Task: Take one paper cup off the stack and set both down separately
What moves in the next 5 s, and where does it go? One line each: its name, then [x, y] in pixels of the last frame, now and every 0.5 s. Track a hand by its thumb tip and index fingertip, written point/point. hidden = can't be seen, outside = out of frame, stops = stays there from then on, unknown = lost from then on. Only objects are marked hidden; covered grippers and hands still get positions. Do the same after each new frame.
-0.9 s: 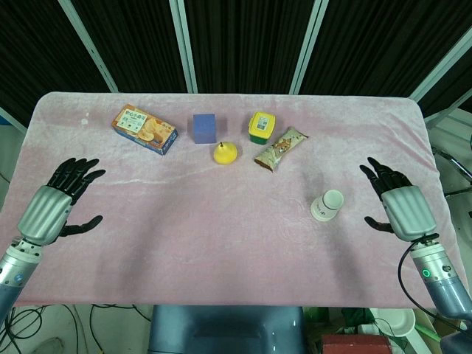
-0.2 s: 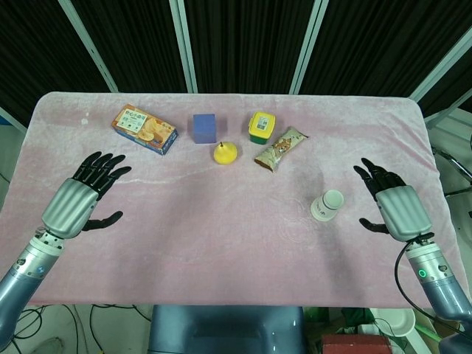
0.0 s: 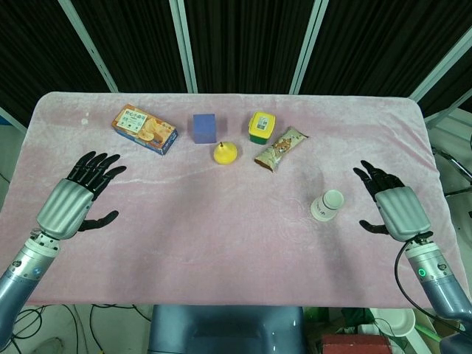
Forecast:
stack of white paper cups: [327, 205] [327, 205] [327, 205] [327, 204] [324, 200] [307, 192] [275, 190] [251, 194] [242, 198] stops
white paper cup: [325, 206] [325, 206] [325, 206] [326, 205] [322, 201] [303, 193] [270, 192] [246, 195] [238, 199] stops
left robot hand: [117, 212]/[125, 167] [96, 232]/[99, 187] [92, 232]/[96, 188] [92, 231]/[96, 186] [98, 231]/[103, 187] [135, 214]/[145, 171] [174, 198]/[186, 162] [196, 200]/[207, 172] [207, 201]/[217, 180] [212, 197]/[219, 184] [214, 193]/[220, 186]
right robot hand: [361, 221]/[354, 169] [347, 227]/[337, 178] [331, 219]/[321, 178] [328, 213]/[320, 185] [324, 209]/[320, 186] [309, 199]/[306, 176] [280, 194]/[275, 172] [257, 196]/[251, 175] [248, 199]/[243, 180] stops

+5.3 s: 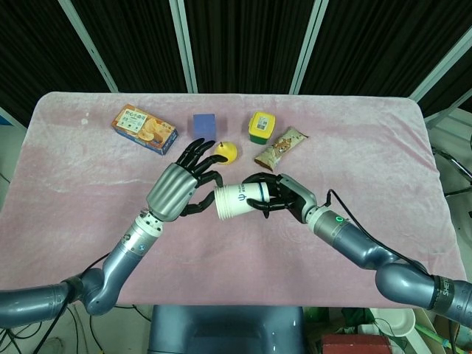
stack of white paper cups: [242, 200] [242, 202] [243, 203] [250, 199] [270, 195] [298, 199] [305, 210] [297, 214] stops
white paper cup: [237, 201] [238, 204] [238, 204] [226, 202] [195, 199] [148, 199] [116, 202] [117, 202] [121, 200] [128, 195] [129, 190]
left robot hand: [215, 192]/[221, 186] [217, 197]/[224, 188] [218, 198]/[224, 190] [208, 193]/[214, 185] [184, 189]/[191, 182] [144, 188]/[151, 179] [117, 191]/[127, 177] [119, 192]/[128, 178] [121, 193]/[131, 178] [122, 192]/[133, 170] [105, 199]/[114, 164]
right robot hand: [248, 201]/[243, 182] [248, 203]/[243, 184] [249, 204]/[243, 185] [256, 200]/[250, 182] [274, 198]/[270, 178] [300, 207]/[296, 185] [305, 222]/[298, 200] [298, 226]/[289, 205] [299, 228]/[287, 203] [303, 230]/[287, 194] [329, 227]/[319, 182]

